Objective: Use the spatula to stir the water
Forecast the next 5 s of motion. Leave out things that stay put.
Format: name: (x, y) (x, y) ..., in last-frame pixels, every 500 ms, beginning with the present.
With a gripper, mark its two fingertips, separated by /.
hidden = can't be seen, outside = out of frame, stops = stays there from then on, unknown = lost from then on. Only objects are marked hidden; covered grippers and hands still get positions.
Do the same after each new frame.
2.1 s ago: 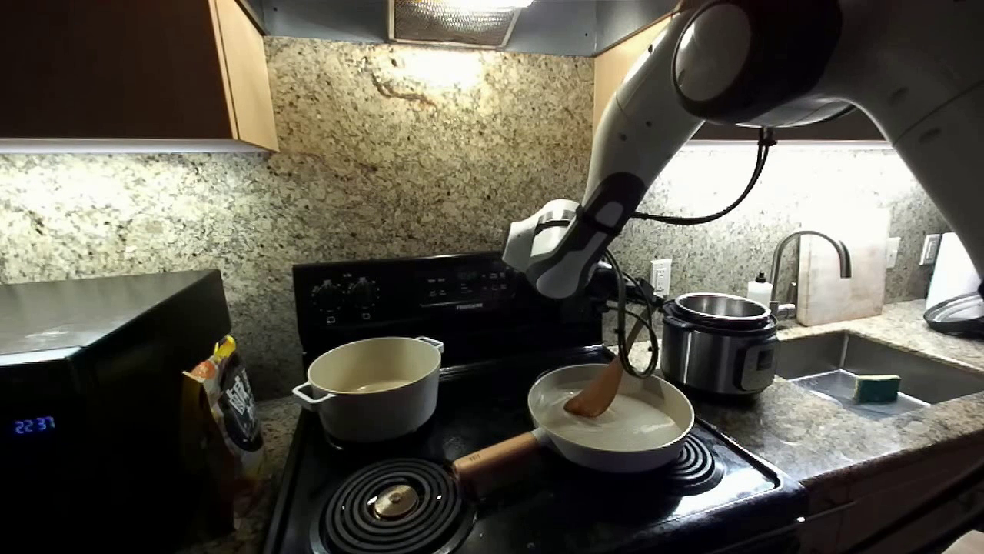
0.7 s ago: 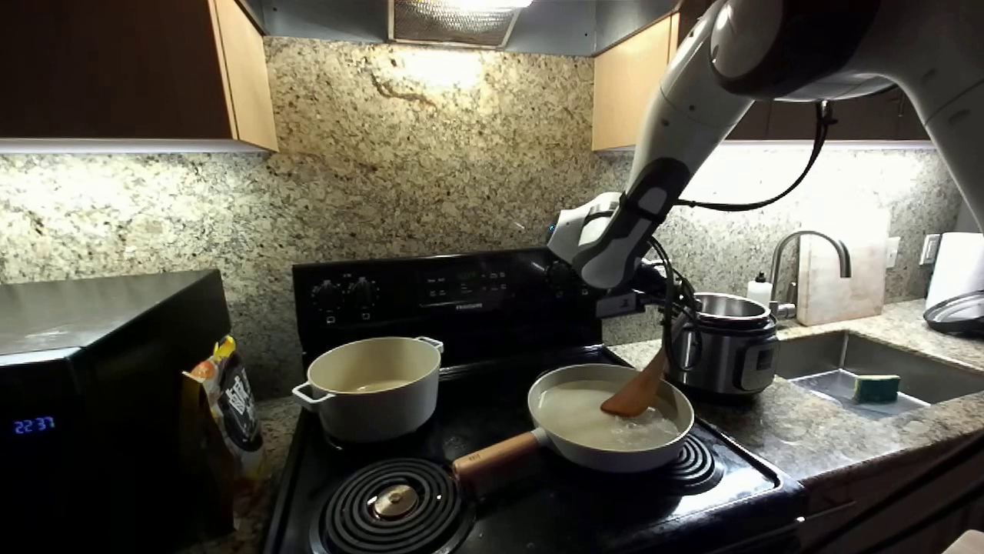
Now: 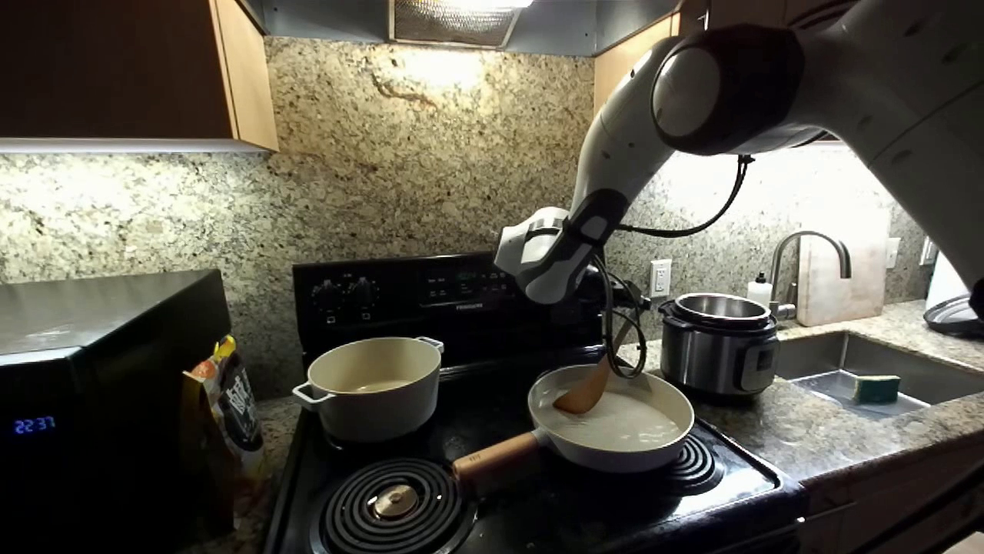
wooden spatula: (597, 376) (591, 380) (609, 388) (628, 391) (612, 394) (605, 396) (623, 393) (638, 382) (634, 371) (620, 382) (605, 394)
gripper: (649, 305)/(642, 306) (642, 311)/(635, 312) (672, 325)/(665, 326) (694, 321)/(686, 321) (673, 321)/(665, 322) (655, 327)/(646, 328) (681, 324)/(672, 325) (699, 313)/(689, 315) (681, 301)/(673, 303) (648, 312)/(640, 313) (637, 321)/(629, 322)

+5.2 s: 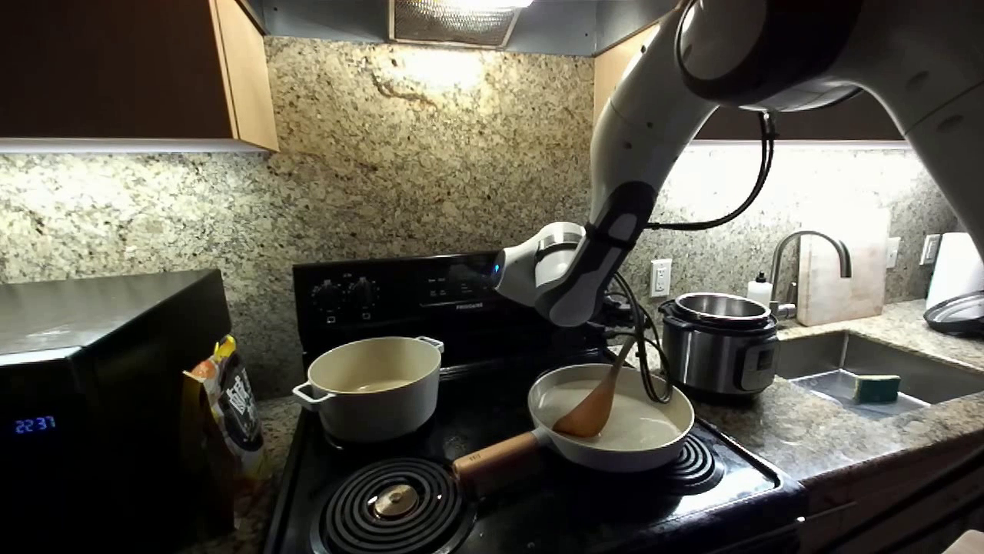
wooden spatula: (600, 399) (606, 389) (612, 380) (601, 379) (586, 387) (598, 393) (618, 388) (613, 380) (595, 385) (600, 395) (633, 383)
gripper: (648, 323)/(639, 325) (686, 321)/(676, 322) (689, 301)/(681, 302) (654, 302)/(646, 303) (635, 309)/(628, 310) (657, 324)/(648, 325) (682, 311)/(674, 311) (678, 299)/(670, 299) (641, 312)/(633, 313) (660, 320)/(651, 321) (692, 303)/(683, 304)

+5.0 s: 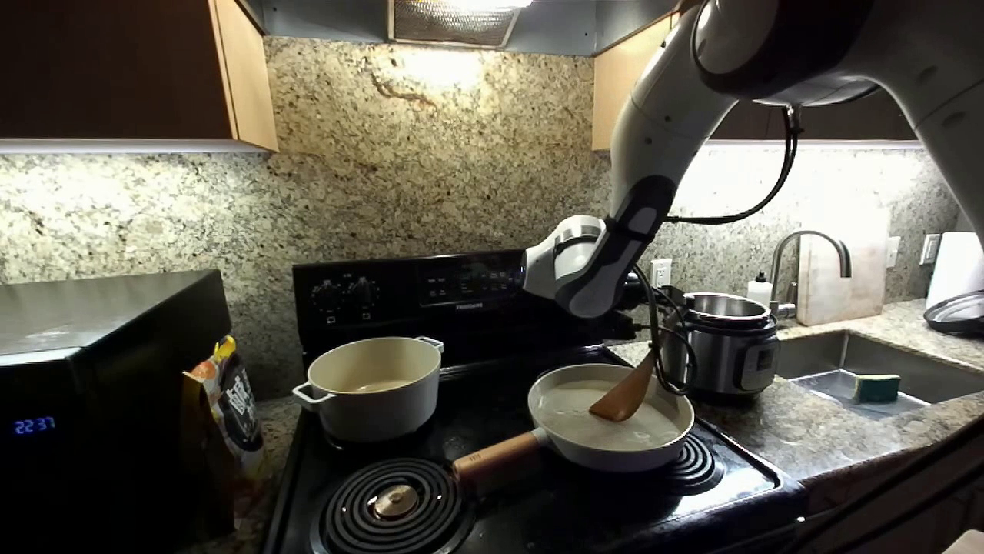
wooden spatula: (633, 383) (621, 370) (598, 383) (609, 383) (620, 382) (629, 382) (604, 384) (611, 390) (623, 396) (610, 393) (597, 390)
gripper: (692, 303)/(683, 304) (676, 293)/(668, 294) (651, 306)/(643, 308) (665, 320)/(657, 322) (691, 310)/(683, 312) (683, 302)/(675, 303) (659, 307)/(651, 308) (660, 319)/(652, 320) (679, 319)/(671, 321) (680, 302)/(672, 304) (653, 303)/(645, 304)

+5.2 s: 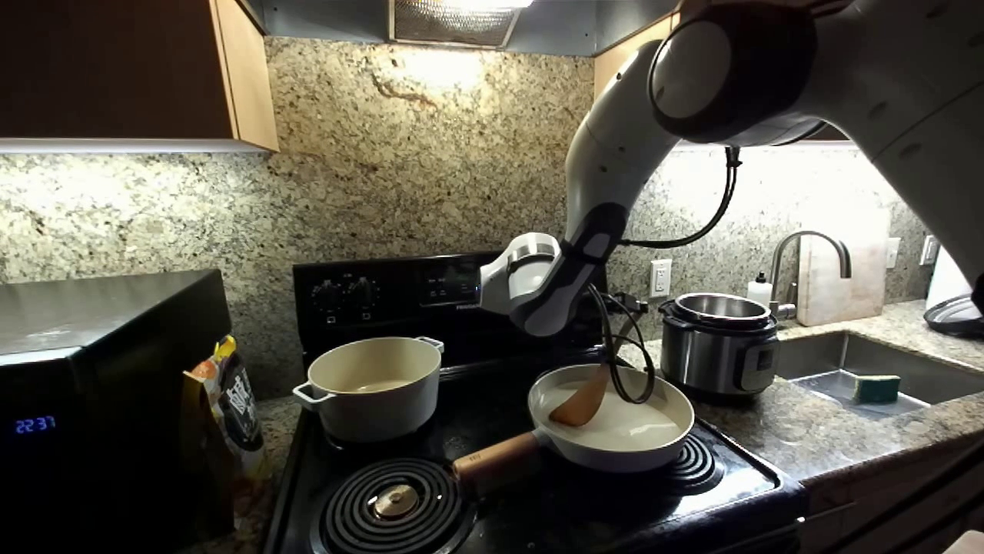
wooden spatula: (592, 389) (602, 392) (622, 387) (624, 386) (613, 390) (609, 393) (624, 387) (618, 386) (612, 386) (614, 382) (616, 378)
gripper: (645, 307)/(638, 309) (656, 317)/(648, 318) (685, 313)/(678, 315) (676, 303)/(669, 306) (652, 312)/(645, 314) (662, 320)/(654, 323) (677, 311)/(669, 314) (662, 301)/(655, 304) (650, 316)/(642, 319) (673, 319)/(666, 323) (666, 302)/(658, 305)

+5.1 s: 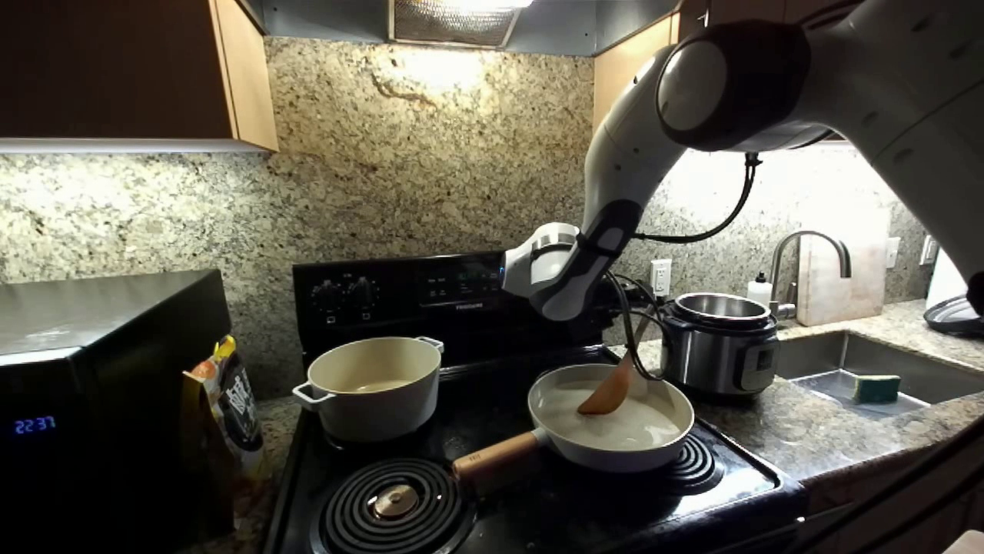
wooden spatula: (617, 377) (599, 381) (601, 387) (611, 386) (623, 383) (618, 396) (610, 408) (604, 416) (608, 417) stops
gripper: (663, 301)/(655, 304) (639, 304)/(632, 308) (633, 312)/(625, 315) (650, 311)/(641, 315) (657, 309)/(649, 312) (654, 318)/(646, 321) (650, 318)/(629, 327) (642, 304)/(609, 318) (626, 295)/(589, 310) (604, 301)/(568, 316) (588, 328)/(553, 344)

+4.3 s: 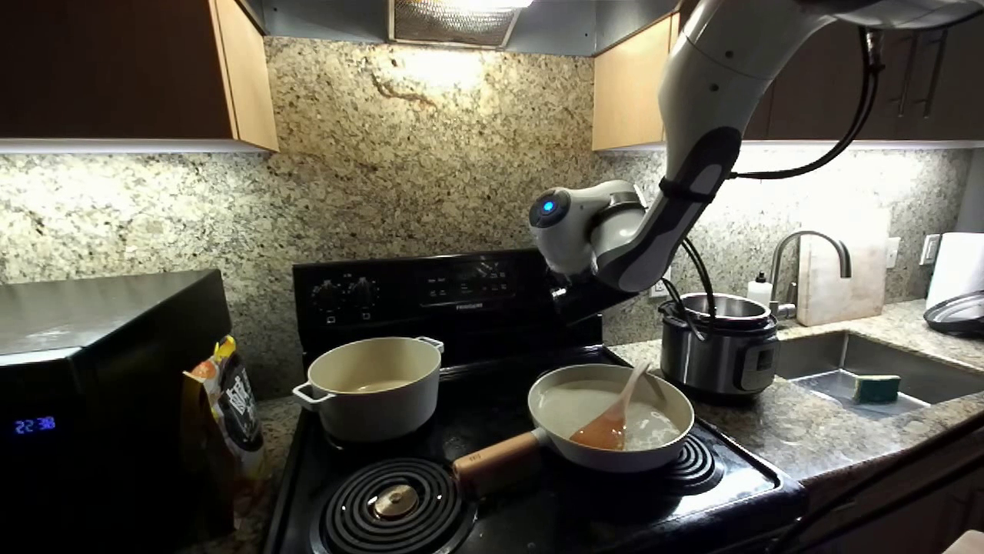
gripper: (612, 295)/(576, 310) (596, 310)/(561, 326) (574, 338)/(539, 354) (604, 289)/(568, 309) (607, 268)/(572, 290) (604, 290)/(568, 310) (606, 311)/(566, 326) (616, 304)/(574, 315) (603, 307)/(563, 318) (617, 318)/(573, 323) (648, 320)/(602, 326)

